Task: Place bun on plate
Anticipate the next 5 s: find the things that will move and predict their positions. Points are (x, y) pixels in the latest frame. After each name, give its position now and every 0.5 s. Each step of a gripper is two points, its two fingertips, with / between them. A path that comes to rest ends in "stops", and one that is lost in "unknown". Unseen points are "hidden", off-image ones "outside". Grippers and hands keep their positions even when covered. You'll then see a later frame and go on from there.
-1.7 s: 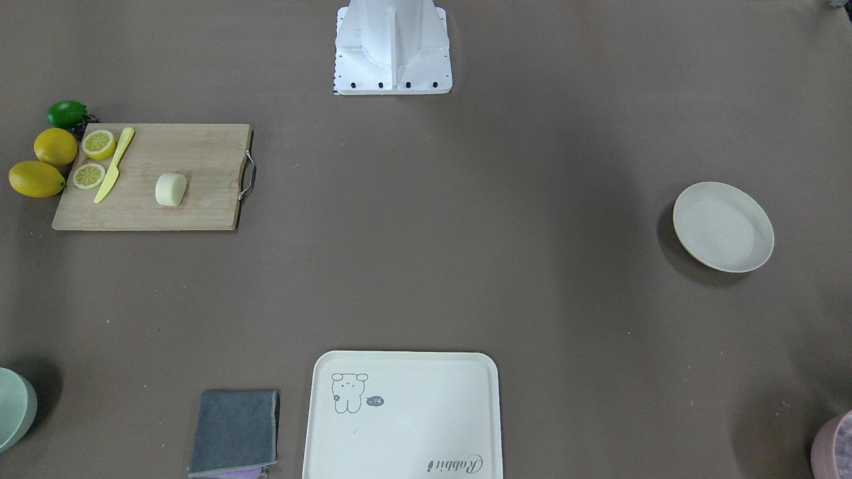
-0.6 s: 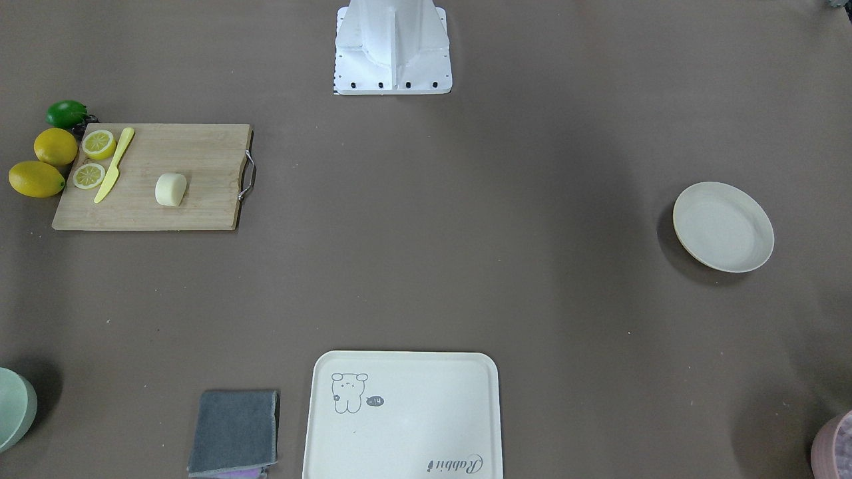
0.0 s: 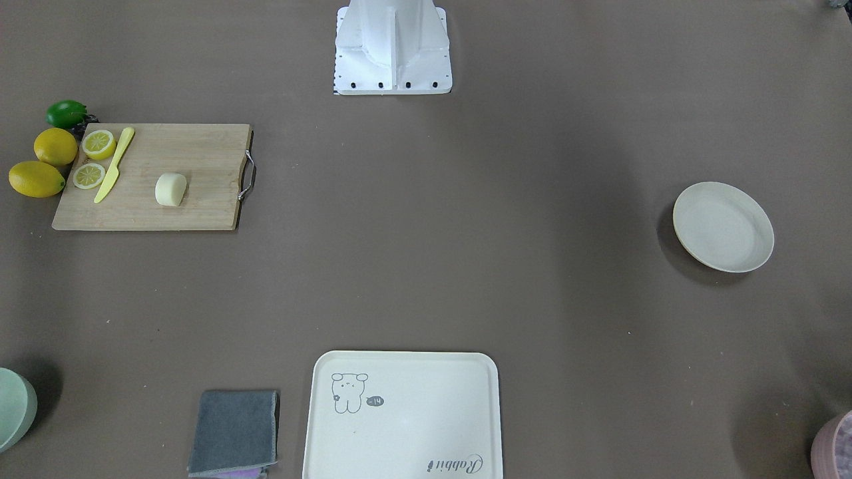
robot's left gripper: outside outside outside outside (848, 261)/(798, 243) (808, 246)/(765, 225) (794, 240)/(756, 221) (785, 238)/(753, 222) (785, 241)/(759, 228) (782, 242)/(760, 230) (766, 237)/(764, 236)

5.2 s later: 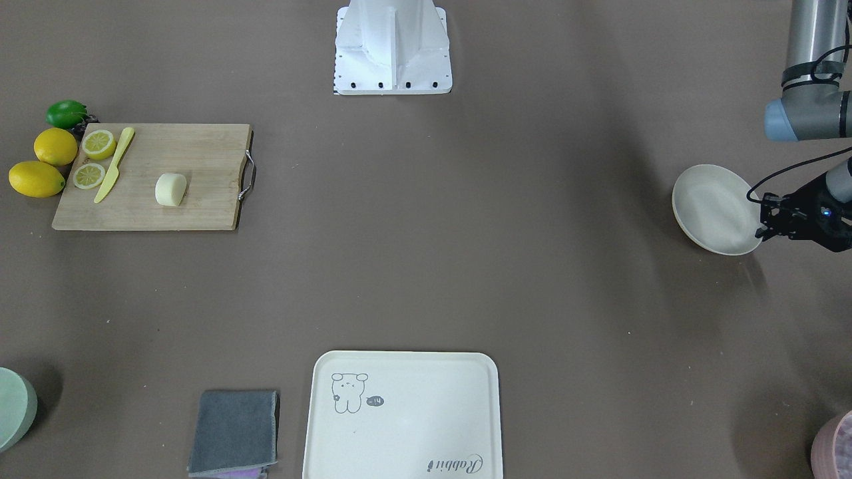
round white plate: (719, 210) (660, 229) (601, 248) (531, 254) (423, 218) (404, 211) (399, 210) stops
robot's left gripper: (761, 237)/(758, 235) (768, 244)/(766, 243) (714, 269)/(712, 268) (559, 270)/(557, 269) (473, 230)/(471, 229) (449, 208)/(447, 207) (449, 205)/(438, 200) (494, 232)/(450, 213) (593, 278)/(540, 257) (625, 288)/(571, 269) (634, 280)/(581, 263)
robot's right gripper: outside outside (27, 252)/outside (47, 255)/outside (54, 252)/outside (58, 259)/outside (79, 260)/(15, 278) (104, 257)/(43, 276) (175, 227)/(121, 239) (193, 198)/(143, 207) (188, 188)/(139, 196)

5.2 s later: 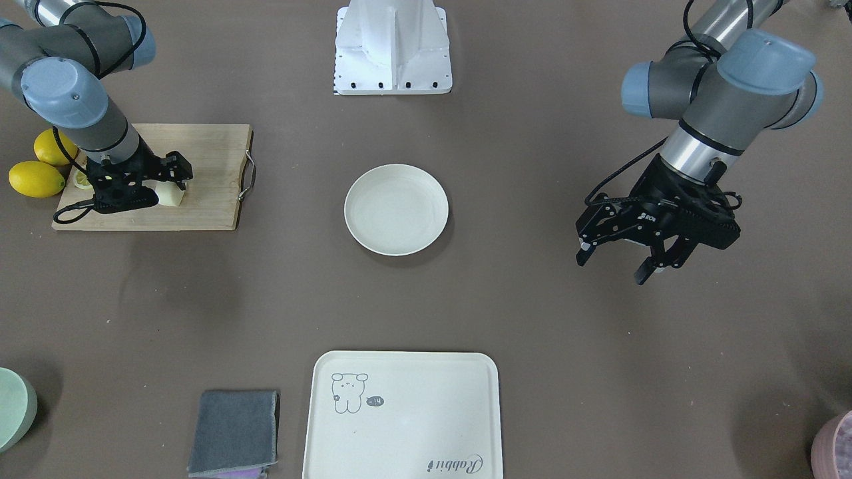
small pale bun: (170, 189) (170, 189) (172, 189) (201, 194) (246, 199) (305, 202) (364, 205) (380, 203) (388, 204) (385, 208) (382, 213)
robot's left gripper: (635, 280)/(581, 262) (636, 283)/(582, 266) (628, 279)/(573, 263) (604, 267)/(551, 250) (581, 263)/(529, 246) (566, 259)/(516, 241) (568, 257)/(517, 239) (579, 259)/(528, 241) (597, 266)/(546, 251) (628, 277)/(572, 263) (652, 284)/(594, 270)
robot's right gripper: (189, 186)/(140, 194) (194, 184)/(148, 192) (187, 187)/(169, 190) (199, 179)/(191, 180) (259, 202)/(254, 203) (316, 203)/(311, 205) (373, 202)/(368, 204) (398, 198)/(394, 200) (411, 191)/(386, 205) (422, 180)/(381, 202) (428, 178)/(385, 201)

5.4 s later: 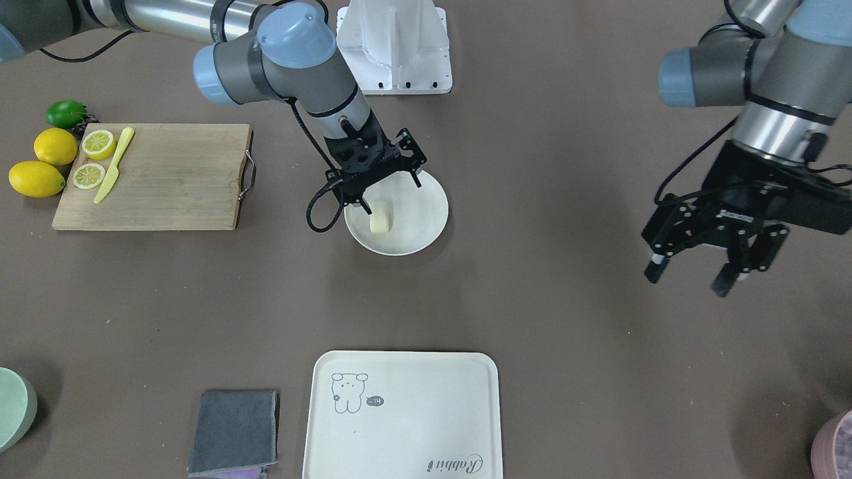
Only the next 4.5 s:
robot's left gripper: (755, 292)/(690, 279) outside/(806, 271) outside outside outside outside outside outside outside outside
robot's right gripper: (402, 200)/(355, 225) (288, 247)/(233, 278) (151, 281)/(84, 311) (7, 283)/outside outside outside outside outside stops

